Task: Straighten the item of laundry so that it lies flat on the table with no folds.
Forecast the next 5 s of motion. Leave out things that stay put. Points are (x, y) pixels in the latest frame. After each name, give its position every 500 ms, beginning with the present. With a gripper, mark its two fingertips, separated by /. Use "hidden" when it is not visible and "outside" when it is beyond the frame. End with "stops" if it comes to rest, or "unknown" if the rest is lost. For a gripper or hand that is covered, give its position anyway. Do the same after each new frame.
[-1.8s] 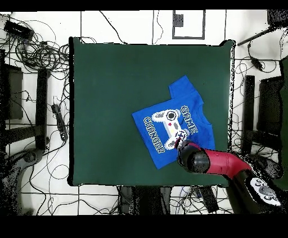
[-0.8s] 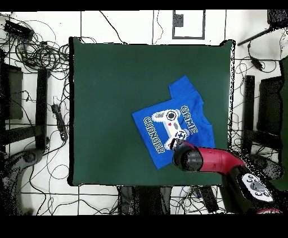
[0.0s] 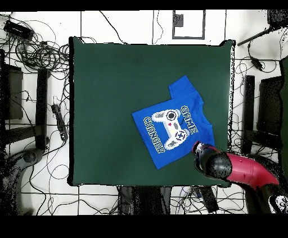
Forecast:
gripper: (201, 144)/(209, 149) (199, 147)/(207, 151) (194, 151)/(202, 155) (194, 151)/(202, 154) (194, 151)/(202, 154) (197, 152)/(201, 153) (199, 152)/(199, 152) stops

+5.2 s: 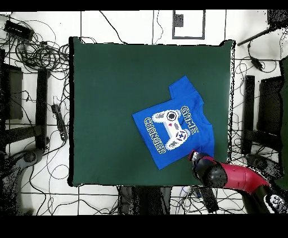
gripper: (199, 153)/(199, 153) (199, 153)/(199, 153) (199, 153)/(199, 153) (199, 153)/(199, 153) (196, 151)/(203, 154) (196, 151)/(203, 154) (196, 151)/(203, 154) (196, 151)/(203, 154) (197, 152)/(204, 156) (204, 154)/(211, 158) (207, 154)/(214, 158)

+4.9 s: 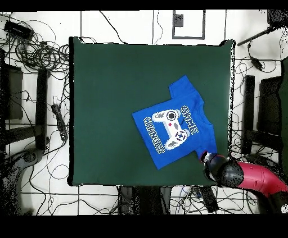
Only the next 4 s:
gripper: (207, 154)/(215, 158) (203, 153)/(211, 157) (201, 150)/(208, 153) (195, 144)/(203, 147) (189, 140)/(196, 143) (188, 139)/(196, 142) (195, 137)/(203, 141) (221, 138)/(229, 143) unknown

